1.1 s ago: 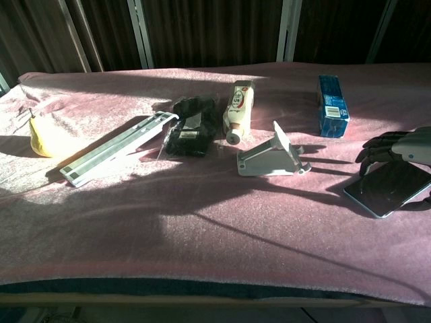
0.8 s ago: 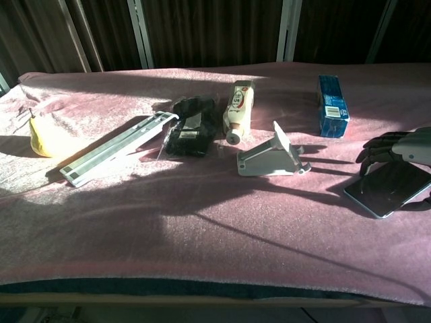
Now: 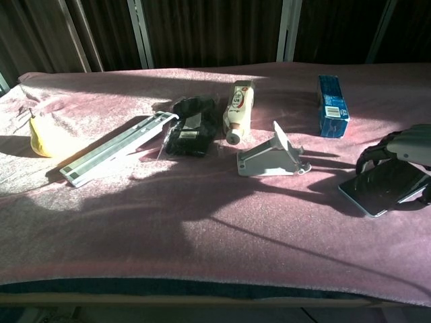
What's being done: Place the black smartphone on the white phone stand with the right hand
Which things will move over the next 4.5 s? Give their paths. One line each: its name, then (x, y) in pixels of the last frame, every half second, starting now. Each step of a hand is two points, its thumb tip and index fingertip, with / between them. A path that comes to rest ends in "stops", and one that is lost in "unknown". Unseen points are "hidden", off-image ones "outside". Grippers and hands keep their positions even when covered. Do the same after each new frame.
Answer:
black smartphone: (385, 185) (378, 161) (346, 90) (297, 114) (284, 119) (283, 123) (281, 130) (279, 135) stops
right robot hand: (396, 207)/(358, 173) (386, 182)/(351, 144) (347, 102)/(337, 75) (292, 114)/(292, 96) (278, 122)/(278, 99) (276, 126)/(275, 103) (274, 134)/(272, 112) (274, 142)/(274, 113) (303, 154)/(304, 96) (406, 177)/(389, 100)

